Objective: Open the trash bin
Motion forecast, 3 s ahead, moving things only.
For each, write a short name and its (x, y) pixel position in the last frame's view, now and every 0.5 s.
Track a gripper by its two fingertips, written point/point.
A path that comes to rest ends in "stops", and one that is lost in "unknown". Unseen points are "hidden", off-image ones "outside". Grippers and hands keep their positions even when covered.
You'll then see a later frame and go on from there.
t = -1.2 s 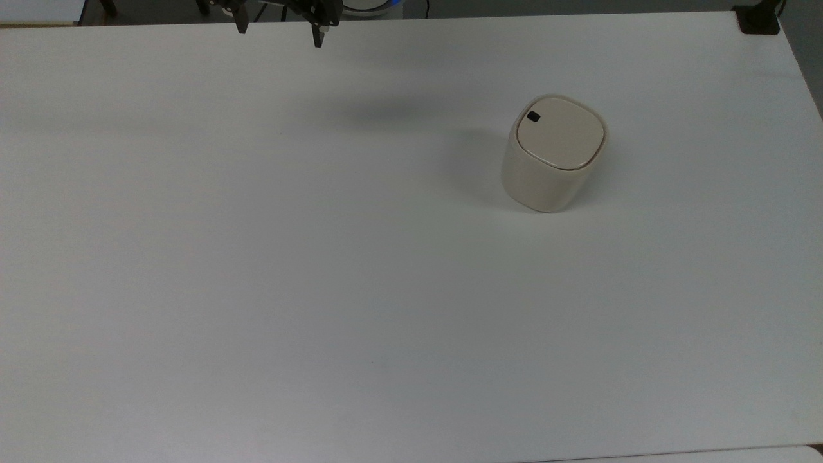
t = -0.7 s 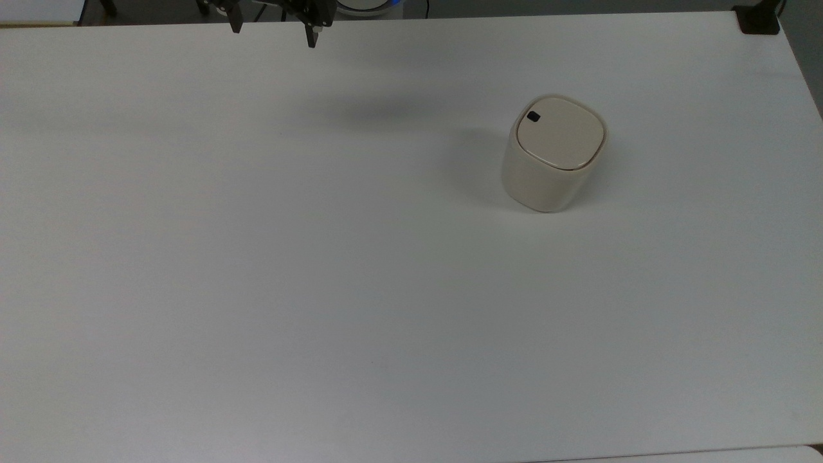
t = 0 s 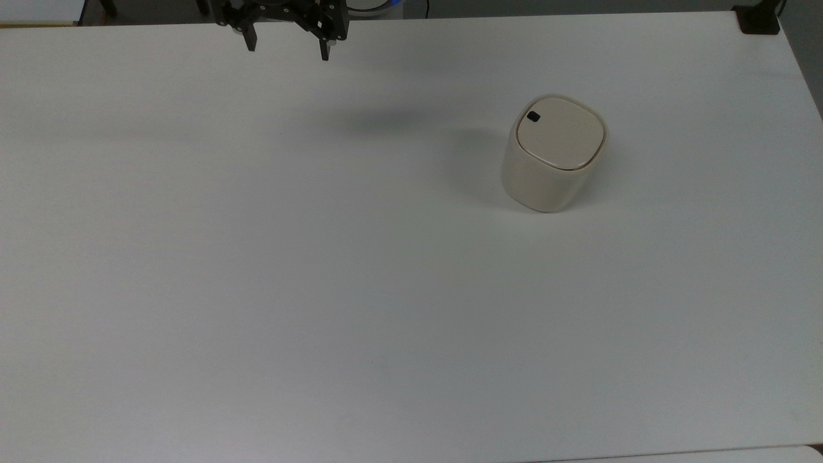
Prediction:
gripper: (257, 47)/(324, 55) (384, 67)/(401, 60) (538, 101)/(538, 101) (556, 131)/(556, 130) (557, 130)/(557, 130) (475, 96)/(477, 95) (306, 47)/(355, 41)

